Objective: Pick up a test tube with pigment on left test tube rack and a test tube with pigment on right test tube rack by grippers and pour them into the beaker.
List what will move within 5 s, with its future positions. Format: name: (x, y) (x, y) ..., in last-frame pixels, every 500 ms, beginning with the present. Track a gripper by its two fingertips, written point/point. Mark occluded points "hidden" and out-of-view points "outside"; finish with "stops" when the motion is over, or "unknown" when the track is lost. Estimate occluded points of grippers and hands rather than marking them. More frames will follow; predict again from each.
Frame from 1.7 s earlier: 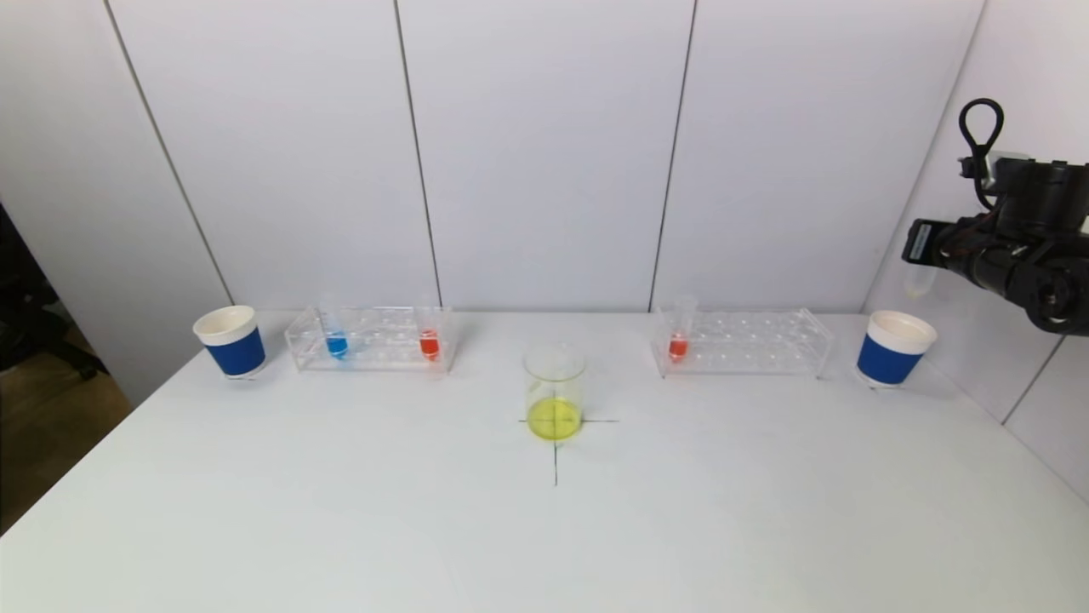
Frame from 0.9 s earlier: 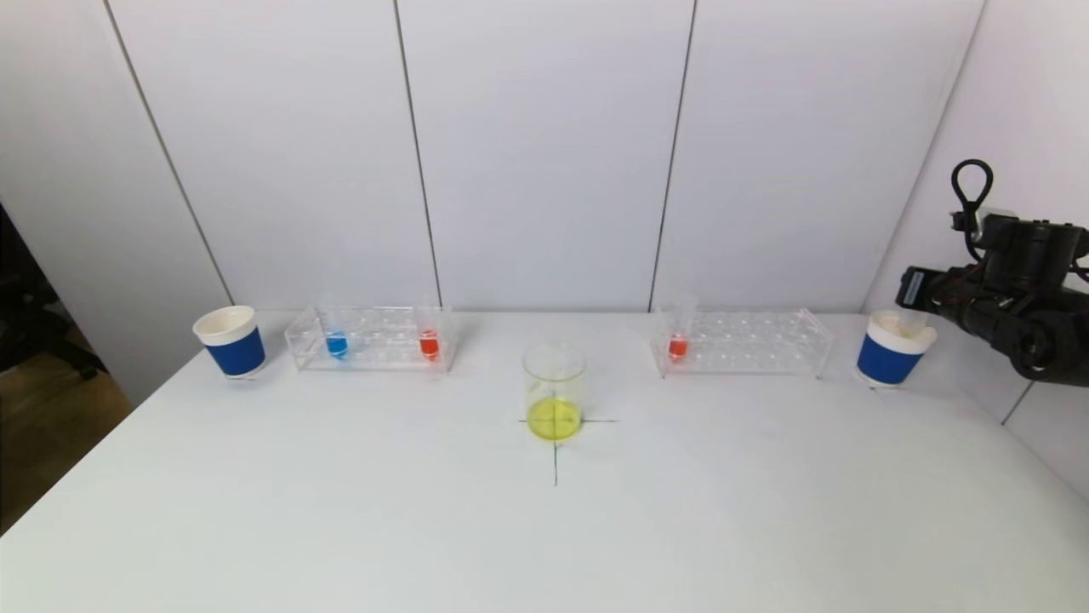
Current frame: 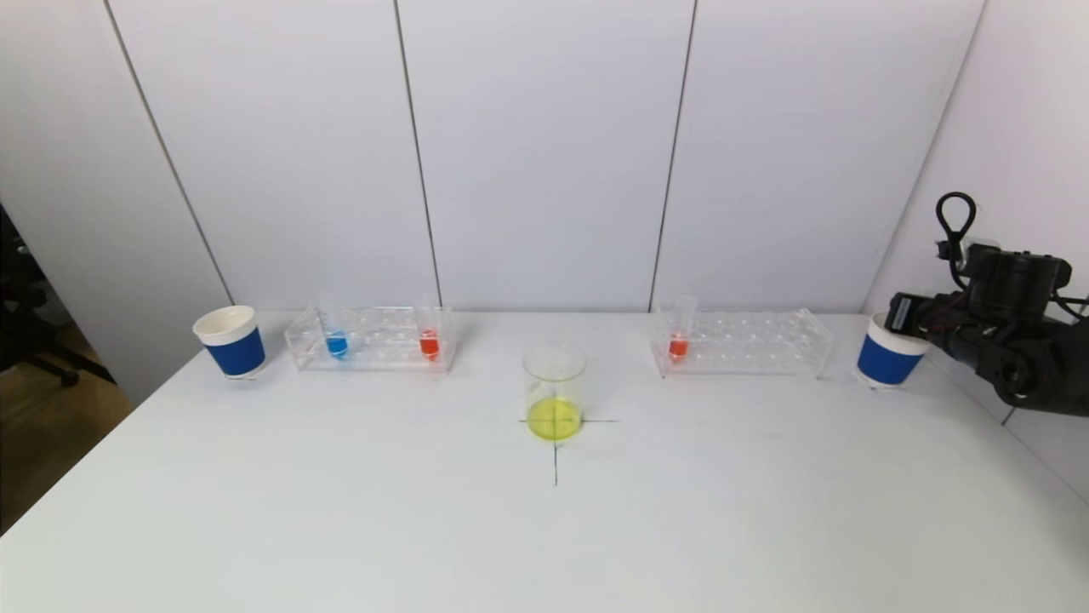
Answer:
robot's right gripper: (902, 298)/(922, 302) (901, 299)/(922, 303) (883, 296)/(940, 307) (880, 282)/(957, 297) (894, 250)/(975, 264) (900, 211)/(987, 223) (902, 178)/(1000, 188) (988, 173)/outside outside outside outside

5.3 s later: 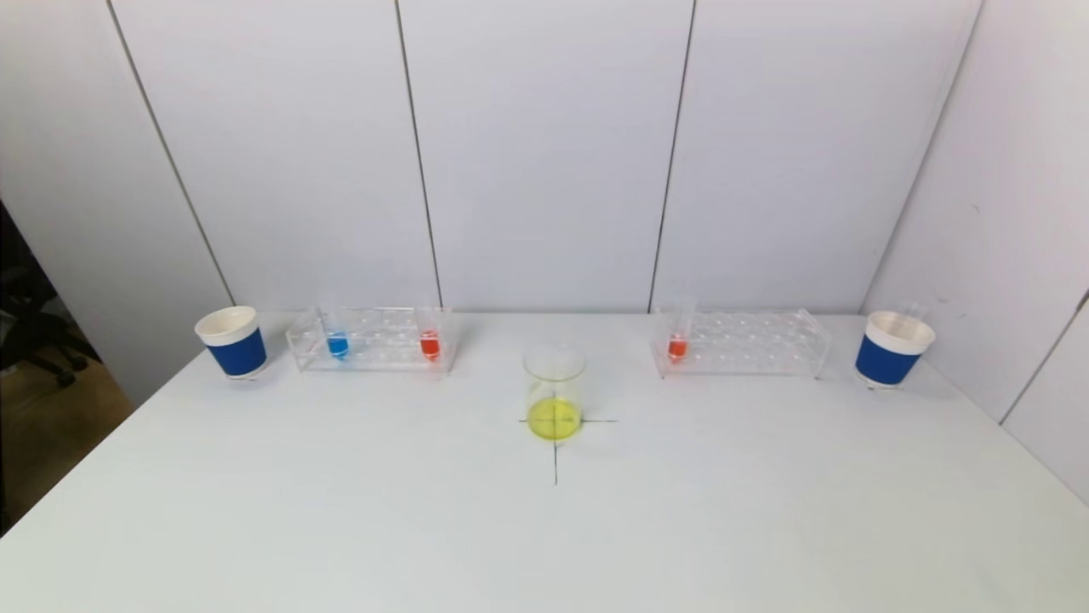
robot's left gripper: outside outside outside outside outside outside outside outside outside outside outside/(106, 162)

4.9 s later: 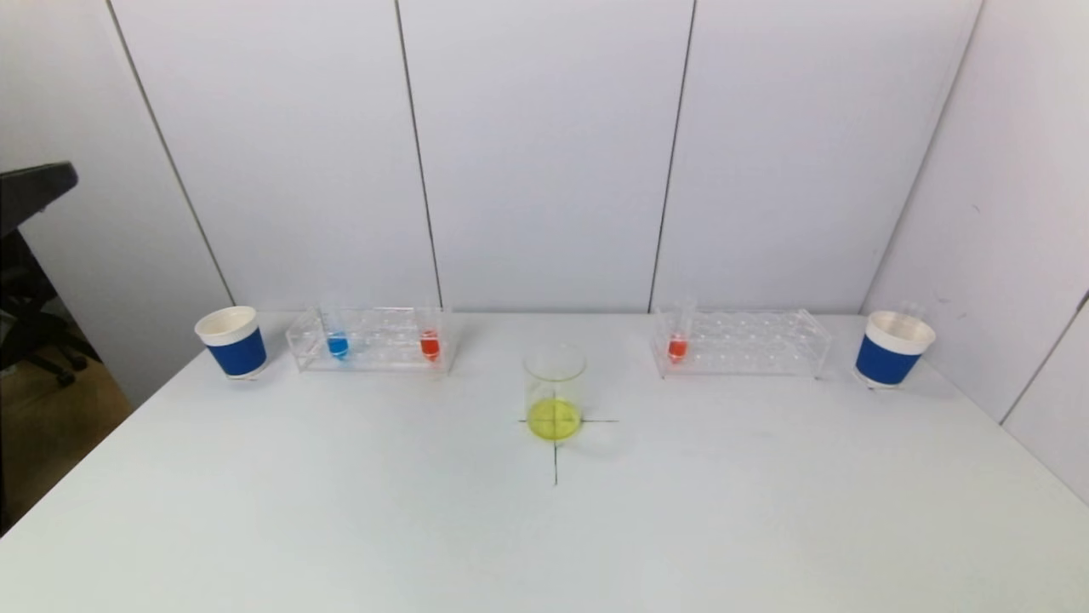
robot's left gripper: outside/(61, 162) (86, 184)/(203, 185) (186, 221)/(279, 223) (239, 243)/(318, 246) (257, 268)/(329, 272) (276, 288)/(342, 292) (281, 300)/(345, 303) (285, 299)/(348, 302) (291, 295)/(352, 298) (295, 297)/(355, 300) (299, 302)/(359, 305)

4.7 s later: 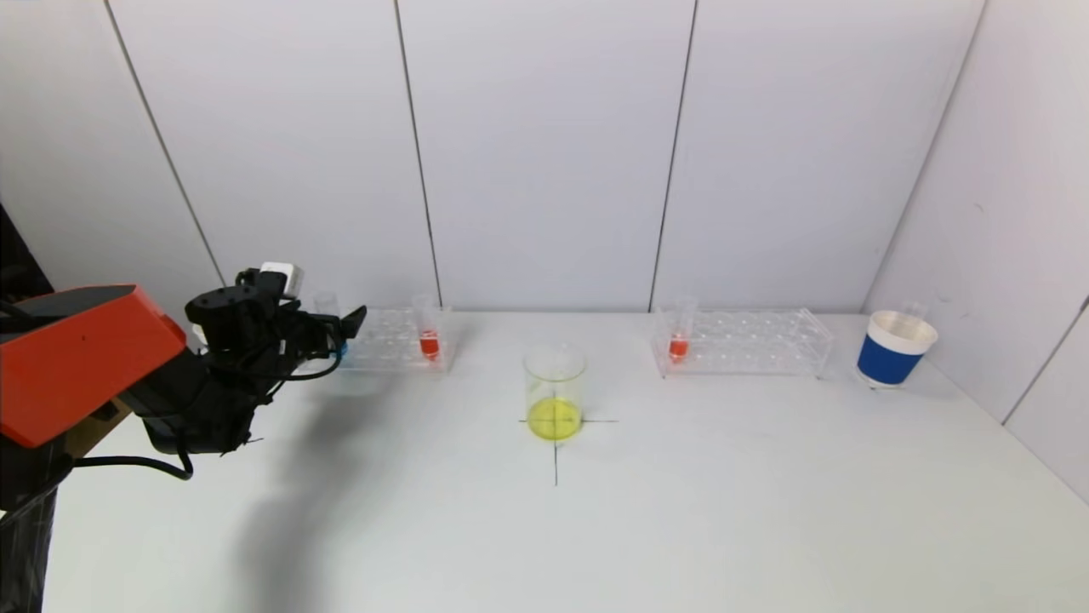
robot's left gripper: (297, 299)/(357, 302) (300, 302)/(360, 306) (300, 302)/(360, 306) (299, 301)/(359, 305) (298, 302)/(358, 306) (297, 300)/(358, 303) (297, 299)/(358, 303) (298, 300)/(359, 304) (307, 300)/(350, 303) (322, 301)/(335, 302) (322, 301)/(335, 302)

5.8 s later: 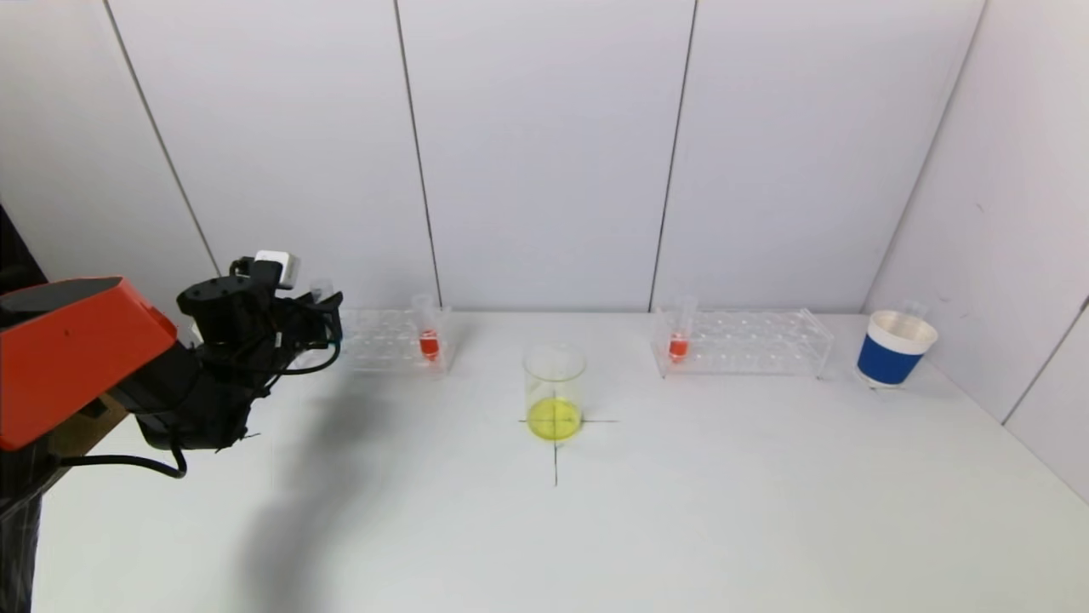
test tube with blue pigment: (328, 315) (326, 284) (323, 252) (332, 223) (364, 200) (404, 195) (463, 208) (496, 231) (512, 252) (520, 272) (528, 293)
robot's left gripper: (315, 285)/(330, 286) (307, 255)/(321, 256) (303, 223)/(318, 223) (320, 187)/(336, 188) (355, 161)/(372, 163) (401, 158)/(416, 161) (465, 170)/(479, 176) (508, 194)/(521, 204) (521, 212)/(532, 224) (537, 236)/(546, 252) (546, 272)/(551, 291)

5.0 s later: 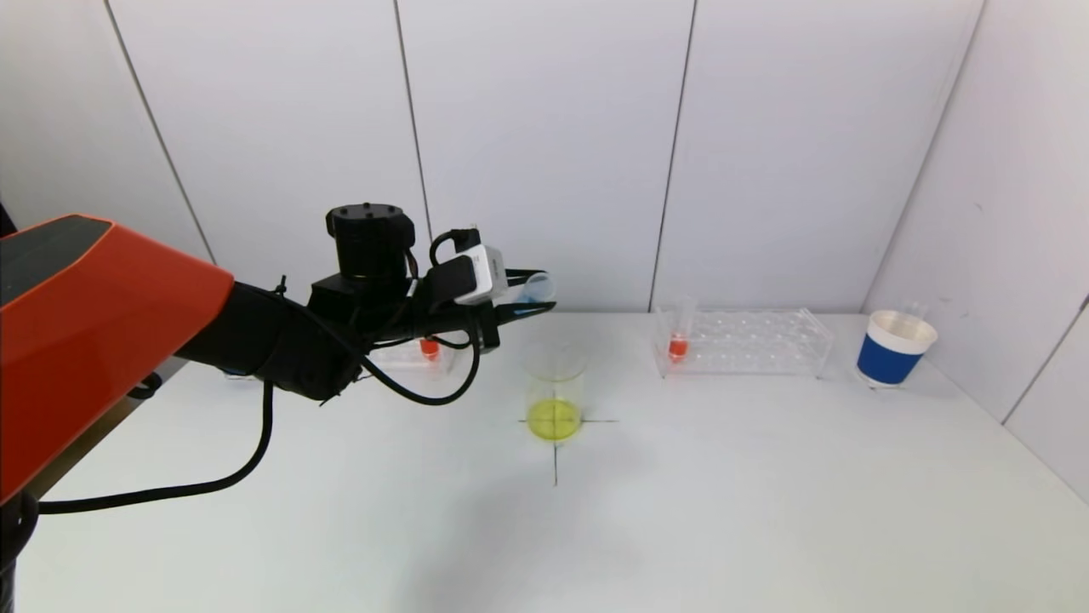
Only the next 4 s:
test tube with blue pigment: (528, 293) (531, 301) (531, 311) (533, 315) (535, 321) (536, 325) (538, 321) (537, 314) (534, 300)
robot's left gripper: (546, 272)/(551, 291) (549, 280)/(553, 300) (551, 289)/(553, 309) (552, 296)/(554, 315) (553, 304)/(555, 323) (555, 309)/(555, 327) (556, 306)/(556, 323) (557, 302)/(556, 318) (550, 285)/(547, 301)

